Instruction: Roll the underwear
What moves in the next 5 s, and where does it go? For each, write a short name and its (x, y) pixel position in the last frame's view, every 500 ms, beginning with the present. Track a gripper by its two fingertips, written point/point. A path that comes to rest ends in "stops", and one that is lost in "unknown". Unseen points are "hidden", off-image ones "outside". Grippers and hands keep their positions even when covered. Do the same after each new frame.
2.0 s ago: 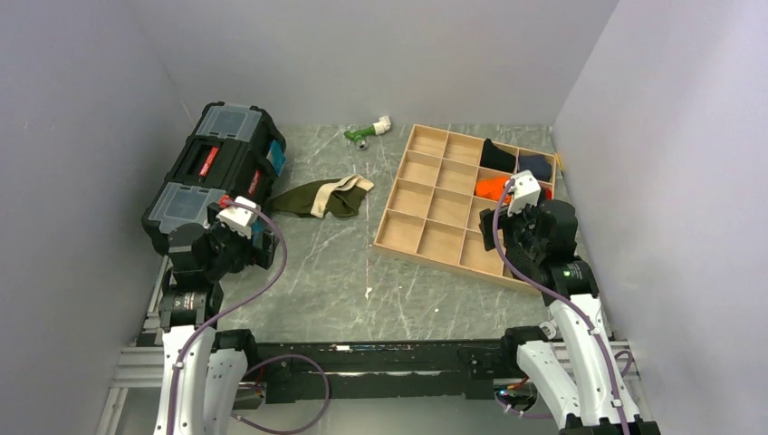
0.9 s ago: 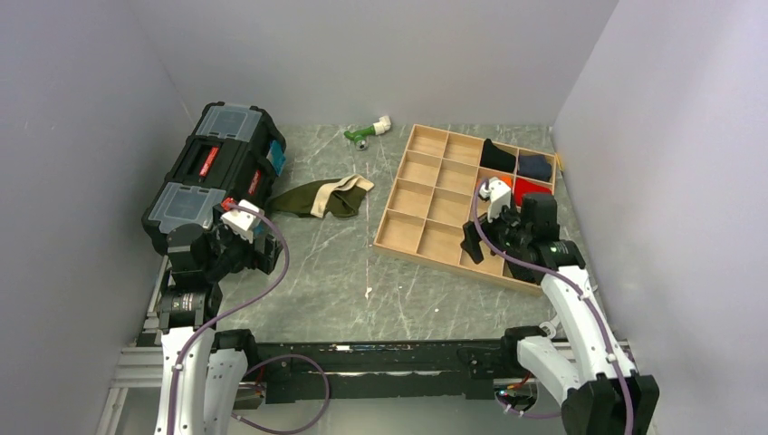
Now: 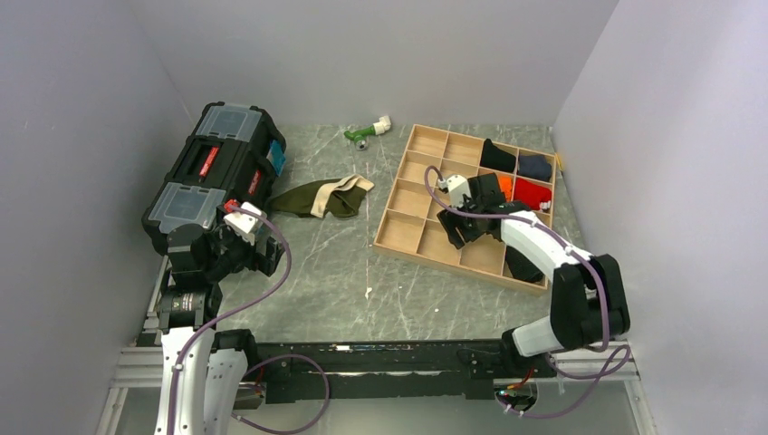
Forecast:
wooden compartment tray: (470, 202) (470, 202) (473, 201) (482, 195) (490, 191) (494, 188) stops
robot's left gripper: (256, 221)/(287, 243) (257, 222)/(287, 243) (257, 222)/(288, 244) (258, 222)/(288, 244) (257, 221)/(287, 243) (257, 221)/(287, 243) (254, 216)/(284, 238) (279, 212)/(301, 239) (304, 198)/(313, 225) (312, 199)/(317, 218) (317, 202)/(319, 207)
robot's right gripper: (451, 239)/(468, 226) (458, 231)/(473, 222) (461, 234)/(471, 227) (480, 228)/(488, 220) (496, 221)/(503, 214) (501, 218)/(507, 211) (499, 217)/(515, 201) (481, 192)/(502, 175) (462, 222)/(479, 208) (461, 225)/(477, 211) (460, 227)/(475, 214)

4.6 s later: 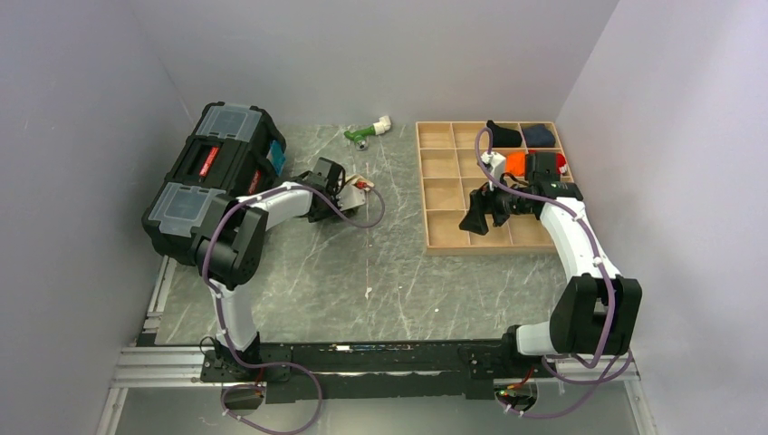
olive green underwear with cream waistband: (329, 197) (329, 202) (334, 211) (361, 232) (376, 249) (337, 252) stops
robot's left gripper: (313, 203)/(316, 214) (319, 202)/(320, 204) (324, 217)/(325, 218) (371, 210)/(371, 211) (347, 201)/(347, 202) (284, 204)/(304, 213) (275, 190)/(297, 205) (229, 197)/(256, 208) (225, 200)/(252, 209) (229, 203)/(255, 213) (233, 209)/(257, 218)
robot's right gripper: (460, 225)/(476, 211) (459, 229)/(474, 216) (458, 232)/(473, 219) (457, 234)/(471, 222) (456, 235)/(470, 223) (454, 237)/(468, 226) (402, 267)/(403, 248) (357, 292)/(355, 268) (349, 296)/(347, 282) (350, 282)/(350, 279) (353, 278)/(353, 271)

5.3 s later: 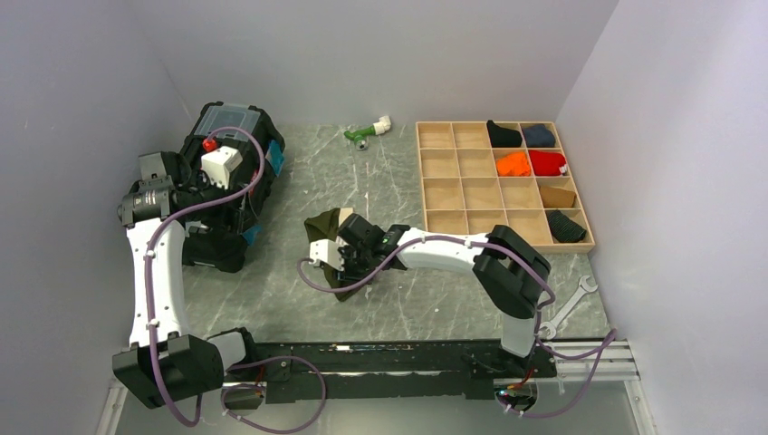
olive green underwear with cream waistband: (337, 251) (340, 249) (353, 237) (367, 225) (362, 227) (359, 227) (358, 231) (352, 247) (348, 264) stops
robot's left gripper: (234, 211)/(258, 220) (237, 217)/(260, 226) (273, 219)/(292, 234) (335, 219)/(348, 238) (386, 226)/(393, 239) (394, 242)/(398, 251) (394, 251)/(394, 251) (353, 305)/(353, 305) (338, 311)/(335, 334) (316, 251)/(325, 275) (296, 243)/(310, 260)
robot's right gripper: (352, 281)/(352, 270) (352, 272)/(352, 271) (367, 189)/(367, 189) (395, 196)/(395, 196) (400, 201)/(400, 200) (405, 200)/(405, 200) (407, 205)/(407, 205) (408, 248)/(408, 247) (407, 286)/(409, 272) (372, 226)/(378, 211) (351, 234)/(356, 228)

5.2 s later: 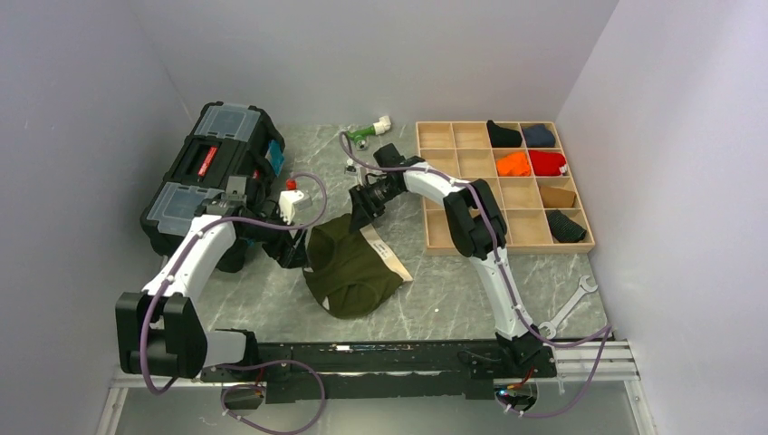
olive green underwear with cream waistband: (353, 267) (359, 245) (364, 236) (366, 232) (365, 233) (364, 236) (361, 242) (361, 245) stops
robot's left gripper: (296, 247)/(310, 264) (309, 246)/(322, 261) (334, 246)/(342, 265) (351, 264)/(353, 285) (341, 268)/(343, 290) (328, 266)/(328, 288) (320, 280)/(320, 305) (336, 273)/(335, 301) (377, 290)/(369, 316) (375, 299)/(368, 323) (379, 287)/(372, 315)
robot's right gripper: (350, 231)/(356, 226) (365, 204)/(375, 200) (374, 197)/(384, 187) (397, 253)/(404, 245) (396, 267)/(401, 258) (399, 278)/(405, 266) (397, 291)/(401, 278) (384, 252)/(389, 244) (381, 237)/(388, 232) stops

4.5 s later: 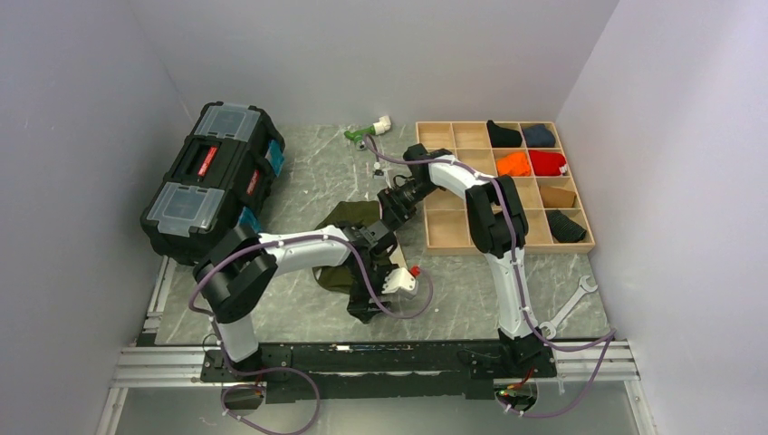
robot's left gripper: (375, 298)/(368, 323) (379, 287)/(372, 315) (372, 288)/(367, 314) (374, 307)/(365, 332) (374, 300)/(368, 330) (354, 247)/(359, 277) (328, 246)/(341, 263) (320, 243)/(337, 255) (321, 230)/(339, 243) (314, 227)/(334, 241) (280, 217)/(303, 232)
robot's right gripper: (382, 236)/(389, 231) (381, 236)/(389, 231) (382, 236)/(389, 231) (389, 245)/(399, 238) (386, 231)/(394, 222) (384, 223)/(393, 215) (383, 228)/(393, 222) (384, 223)/(395, 216) (385, 222)/(394, 214) (396, 266)/(400, 250) (394, 302)/(395, 286)

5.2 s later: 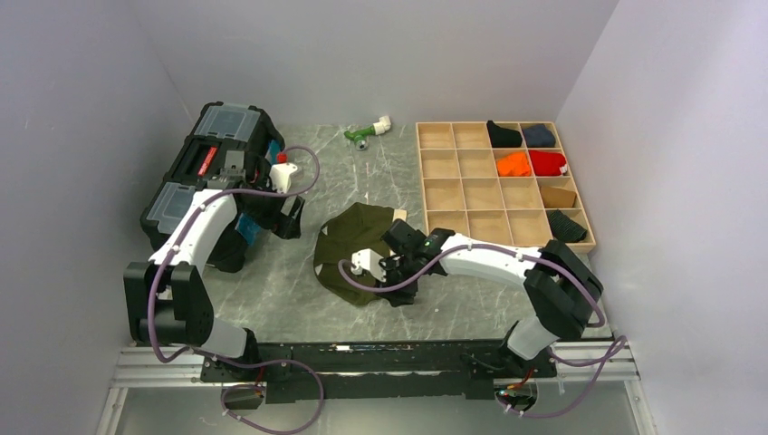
olive green underwear with cream waistband: (360, 252) (360, 252) (361, 254) (361, 256) (360, 256) (361, 256) (361, 256) (361, 256) (361, 256) (367, 262) (378, 258)
robot's left gripper: (276, 220)/(300, 235) (276, 224)/(299, 239) (275, 223)/(299, 238) (270, 229)/(294, 250) (273, 244)/(294, 273) (305, 265)/(313, 297) (341, 290)/(336, 321) (358, 291)/(353, 316) (356, 299)/(356, 303) (357, 309)/(357, 309) (363, 284)/(363, 284)
robot's right gripper: (393, 304)/(392, 289) (397, 301)/(397, 288) (398, 298)/(398, 292) (397, 299)/(397, 298) (391, 296)/(391, 295) (396, 297)/(396, 297) (395, 295)/(395, 294) (395, 294)/(395, 293) (396, 294)/(396, 294) (400, 310)/(400, 310) (406, 292)/(406, 291)

